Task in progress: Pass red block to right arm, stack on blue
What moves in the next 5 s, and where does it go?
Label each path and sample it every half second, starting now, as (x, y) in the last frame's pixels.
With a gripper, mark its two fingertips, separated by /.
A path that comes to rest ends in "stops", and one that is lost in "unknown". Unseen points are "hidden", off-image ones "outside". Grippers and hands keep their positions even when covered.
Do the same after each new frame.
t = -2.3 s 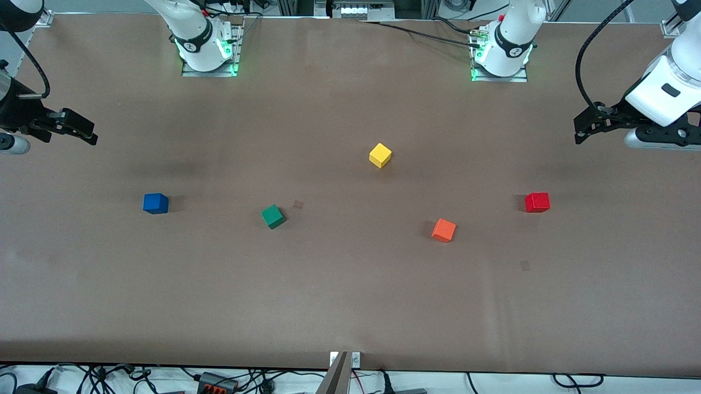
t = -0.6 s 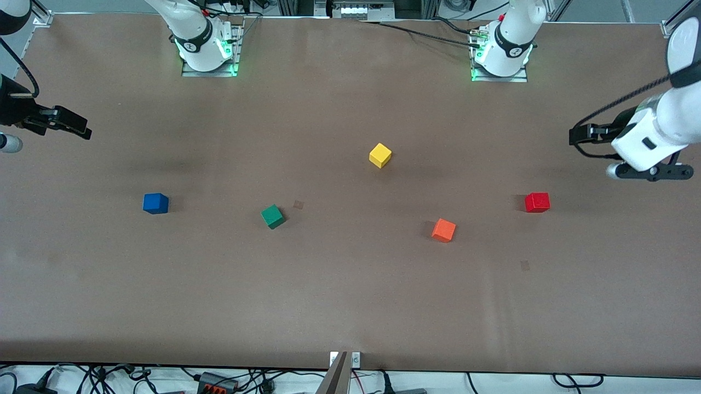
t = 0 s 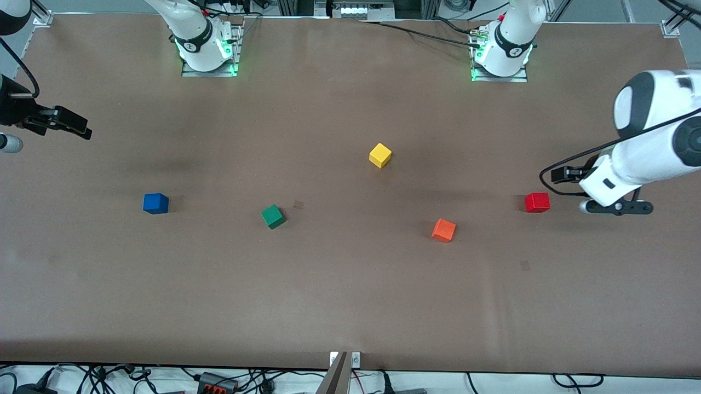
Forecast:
red block: (537, 202) (537, 202) (537, 202) (537, 202) (537, 202) (537, 202) (543, 200) (520, 195) (464, 189) (407, 184) (362, 182)
robot's left gripper: (555, 180)/(592, 180) (535, 191)/(567, 191) (528, 202)/(557, 202) (526, 204)/(555, 206) (524, 203)/(548, 204) (524, 204)/(540, 204) (535, 199)/(553, 202) (516, 184)/(529, 197) (460, 171)/(463, 192) (398, 175)/(399, 200) (347, 177)/(352, 202)
robot's right gripper: (46, 132)/(87, 136) (48, 132)/(89, 136) (49, 133)/(90, 137) (50, 133)/(91, 137) (107, 152)/(143, 149) (189, 164)/(218, 157) (240, 164)/(263, 155) (265, 165)/(280, 161) (283, 170)/(288, 165) (281, 172)/(275, 168) (285, 173)/(279, 170)

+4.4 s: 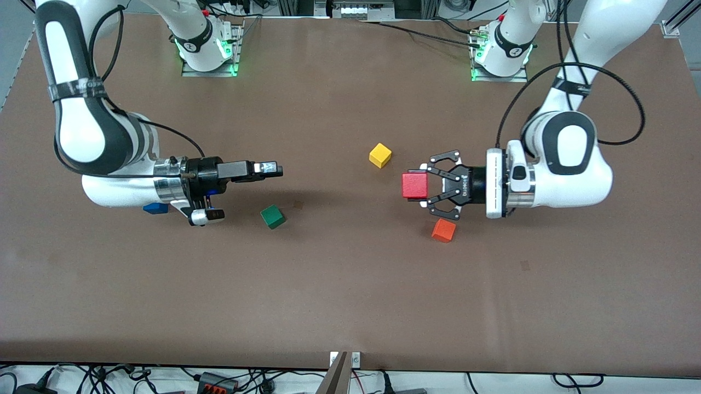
red block: (415, 185) (370, 182) (336, 180) (323, 177) (311, 175) (311, 175) (311, 175) (311, 175) (312, 176) (308, 179) (294, 186)
robot's left gripper: (407, 173)/(407, 198) (355, 178)/(360, 203) (320, 166)/(327, 190) (303, 163)/(309, 187) (302, 165)/(308, 189) (302, 165)/(308, 189) (302, 165)/(308, 189) (302, 165)/(308, 189) (302, 166)/(308, 190) (308, 160)/(319, 200) (332, 165)/(340, 209)
robot's right gripper: (283, 171)/(278, 167) (284, 173)/(277, 170) (288, 180)/(283, 179) (297, 187)/(292, 191) (301, 172)/(299, 177) (305, 170)/(304, 175) (312, 170)/(312, 175) (315, 170)/(315, 174) (316, 171)/(316, 173) (316, 171)/(316, 173) (300, 181)/(301, 182)

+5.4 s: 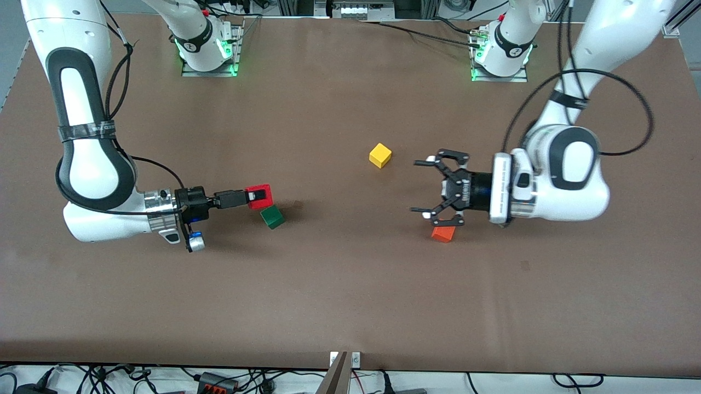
red block: (260, 197) (215, 195) (167, 198) (142, 201) (142, 201) (144, 199) stops
robot's left gripper: (410, 165)/(407, 207) (463, 144)/(455, 186) (462, 135)/(466, 173) (485, 139)/(512, 166) (507, 145)/(550, 155) (551, 160)/(597, 161) (574, 131)/(619, 131) (583, 132)/(628, 132) stops
robot's right gripper: (262, 192)/(266, 193) (211, 193)/(224, 191) (151, 194)/(168, 193) (135, 199)/(153, 198) (137, 198)/(155, 198) (135, 197)/(153, 196) (137, 197)/(155, 197) (137, 197)/(156, 197) (107, 193)/(140, 193) (72, 186)/(111, 185) (29, 177)/(75, 177)

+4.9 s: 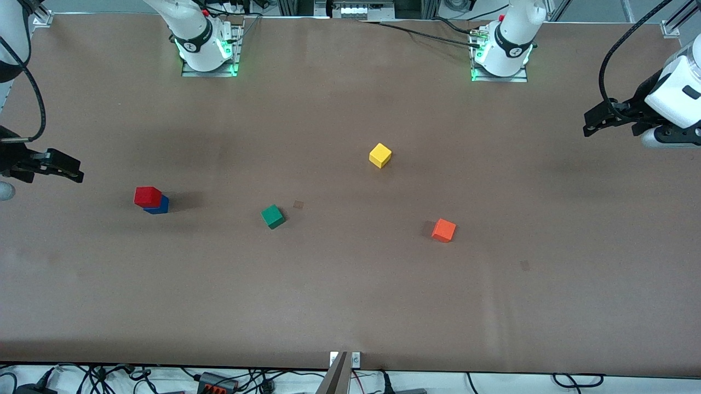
robot's right gripper: (34, 179)/(80, 179) (16, 166)/(64, 167) (8, 161)/(56, 164) (17, 152)/(62, 155) (30, 144)/(74, 147) (29, 142)/(73, 145) stops

